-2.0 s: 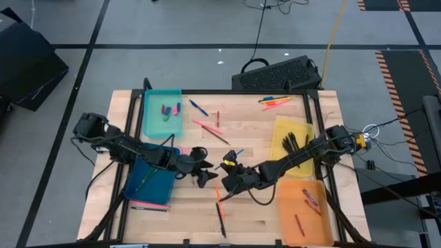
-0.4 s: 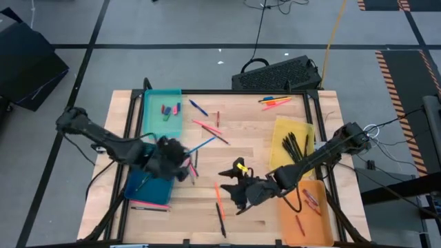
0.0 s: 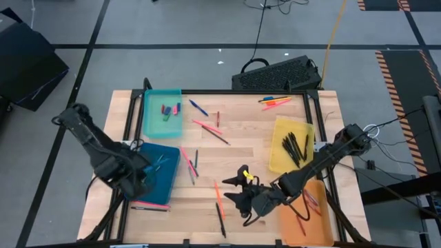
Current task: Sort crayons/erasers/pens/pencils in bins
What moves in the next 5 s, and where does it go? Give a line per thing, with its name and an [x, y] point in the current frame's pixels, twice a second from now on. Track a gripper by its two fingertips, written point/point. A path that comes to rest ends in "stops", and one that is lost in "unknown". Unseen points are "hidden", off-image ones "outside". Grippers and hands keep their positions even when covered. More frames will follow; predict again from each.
light blue pencil: [152, 167] [151, 169] [147, 178] [157, 185] stops
orange pencil: [220, 200] [220, 200] [220, 200] [220, 200] [220, 200] [223, 195] [220, 172] [215, 160] [208, 158] [220, 167] [221, 174]
black pen: [220, 220] [220, 220] [220, 220] [220, 220] [218, 220] [209, 220] stops
robot's left gripper: [141, 173]/[142, 174] [139, 175]/[139, 176] [138, 182]/[139, 183] [133, 181]/[139, 188] [143, 170]/[150, 178] [169, 159]/[173, 169] [179, 157]/[184, 168] [198, 157]/[201, 166] [204, 164]/[206, 172] [193, 158]/[197, 165] [180, 148]/[182, 157]
robot's right gripper: [223, 193]/[222, 181] [224, 193]/[223, 181] [222, 211]/[217, 198] [220, 206]/[212, 199] [227, 198]/[221, 195] [228, 191]/[228, 191] [223, 170]/[223, 170] [215, 159]/[214, 158] [210, 153]/[210, 153] [217, 161]/[217, 161] [225, 174]/[221, 168]

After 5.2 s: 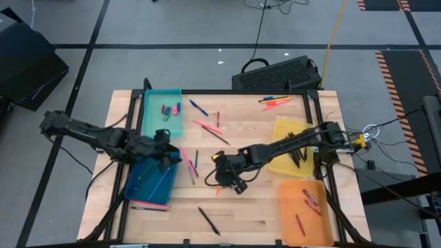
orange pencil: [222, 176] [222, 177] [223, 177] [223, 177] [222, 177] [222, 175] [227, 169] [232, 166] [236, 166] [240, 167] [236, 168]
robot's left gripper: [179, 151]/[182, 160] [180, 158]/[180, 170] [176, 160]/[174, 173] [183, 159]/[182, 172] [184, 159]/[183, 172] [190, 157]/[192, 168] [203, 161]/[205, 170] [207, 158]/[209, 167] [205, 149]/[207, 159] [202, 151]/[203, 163] [199, 161]/[200, 173]
robot's right gripper: [221, 182]/[215, 174] [219, 187]/[213, 181] [222, 182]/[216, 174] [222, 193]/[216, 187] [223, 181]/[220, 178] [222, 175]/[222, 175] [221, 168]/[221, 168] [229, 162]/[228, 160] [237, 162]/[242, 157] [237, 164]/[242, 160] [233, 164]/[234, 164]

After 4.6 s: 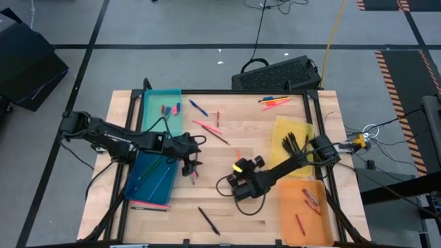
orange pencil: [240, 167] [234, 168] [228, 170] [224, 170] [218, 167] [193, 166] [158, 170] [149, 171] stops
robot's left gripper: [201, 152]/[203, 164] [198, 162]/[198, 173] [206, 160]/[203, 172] [217, 165]/[214, 177] [216, 169]/[216, 170] [190, 166]/[190, 167] [145, 178]/[146, 179] [136, 179]/[139, 181] [141, 170]/[148, 178] [142, 164]/[149, 172] [142, 165]/[148, 173]
robot's right gripper: [237, 164]/[241, 161] [231, 165]/[231, 164] [220, 172]/[220, 171] [218, 171]/[219, 171] [218, 172]/[219, 170] [221, 177]/[222, 166] [211, 191]/[211, 179] [193, 184]/[196, 173] [186, 166]/[189, 159] [194, 172]/[197, 165] [210, 173]/[212, 166]

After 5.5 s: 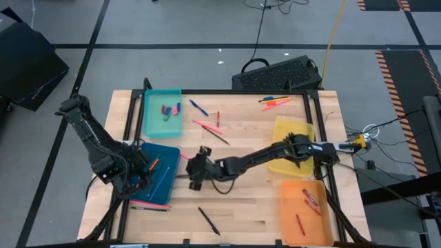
orange pencil: [147, 173] [147, 173] [145, 179] [144, 184] stops
pink pencil: [194, 163] [194, 163] [199, 164] [200, 165] [192, 173] [196, 184] [205, 176] [201, 173] [172, 175] [146, 182] [151, 184]
pink pencil: [150, 204] [150, 204] [149, 211] [147, 217] stops
slim black pen: [150, 209] [150, 209] [147, 222] [144, 234] [143, 238] stops
dark blue bin: [152, 174] [152, 174] [151, 179] [150, 183] stops
robot's left gripper: [152, 161]/[157, 171] [156, 157]/[159, 169] [156, 157]/[159, 169] [157, 157]/[160, 169] [166, 171]/[166, 183] [174, 175]/[174, 188] [198, 164]/[197, 178] [205, 172]/[205, 176] [186, 173]/[185, 174] [141, 180]/[142, 180] [154, 178]/[156, 182]
robot's right gripper: [186, 168]/[189, 158] [194, 166]/[196, 160] [202, 167]/[202, 166] [201, 161]/[201, 160] [196, 174]/[196, 173] [198, 187]/[199, 187] [203, 177]/[203, 176] [202, 172]/[202, 171] [203, 184]/[205, 173] [207, 193]/[209, 180] [210, 202]/[212, 187]

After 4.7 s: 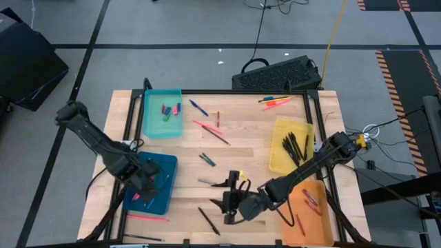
light blue pencil: [158, 192] [158, 192] [157, 192] [157, 192] [161, 179] [163, 173] stops
orange pencil: [144, 184] [144, 184] [144, 184] [144, 184] [148, 176] [150, 172] stops
pink pencil: [145, 186] [155, 182] [158, 181] [159, 180] [162, 171] [163, 167] stops
pink pencil: [147, 217] [147, 217] [147, 217] [147, 217] [147, 217] [147, 217] hidden hidden [155, 163] [155, 164] [155, 166]
dark blue bin: [150, 183] [150, 183] [150, 183] [150, 183] [155, 173] [156, 169] stops
robot's left gripper: [149, 185]/[150, 186] [153, 178]/[157, 185] [160, 247]/outside [155, 226]/[155, 228] [159, 202]/[159, 204] [159, 220]/[159, 228] [158, 220]/[158, 221] [168, 216]/[168, 217] [171, 176]/[171, 177] [161, 157]/[162, 157] [166, 164]/[169, 168]
robot's right gripper: [209, 198]/[211, 185] [210, 204]/[212, 188] [212, 207]/[213, 192] [215, 211]/[215, 196] [216, 211]/[216, 196] [217, 215]/[217, 199] [218, 216]/[217, 200] [219, 215]/[218, 200] [221, 217]/[220, 202] [225, 218]/[224, 203] [226, 218]/[224, 204]

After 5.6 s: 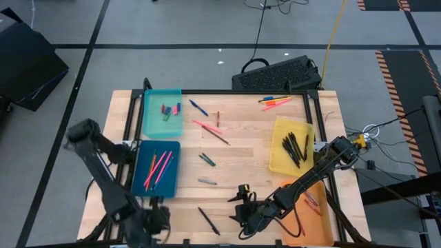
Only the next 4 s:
black pen: [209, 220] [209, 220] [209, 220] [212, 219] [220, 217] stops
slim black pen: [143, 238] hidden hidden hidden [195, 214] [199, 208] [203, 202] [208, 199] [214, 195]
robot's left gripper: [169, 227]/[169, 230] [154, 243]/[154, 246] [153, 236]/[153, 242] [167, 224]/[167, 224] [199, 208]/[199, 208] [221, 186]/[221, 186] [224, 188]/[224, 195] [222, 185]/[222, 191] [221, 188]/[221, 189]

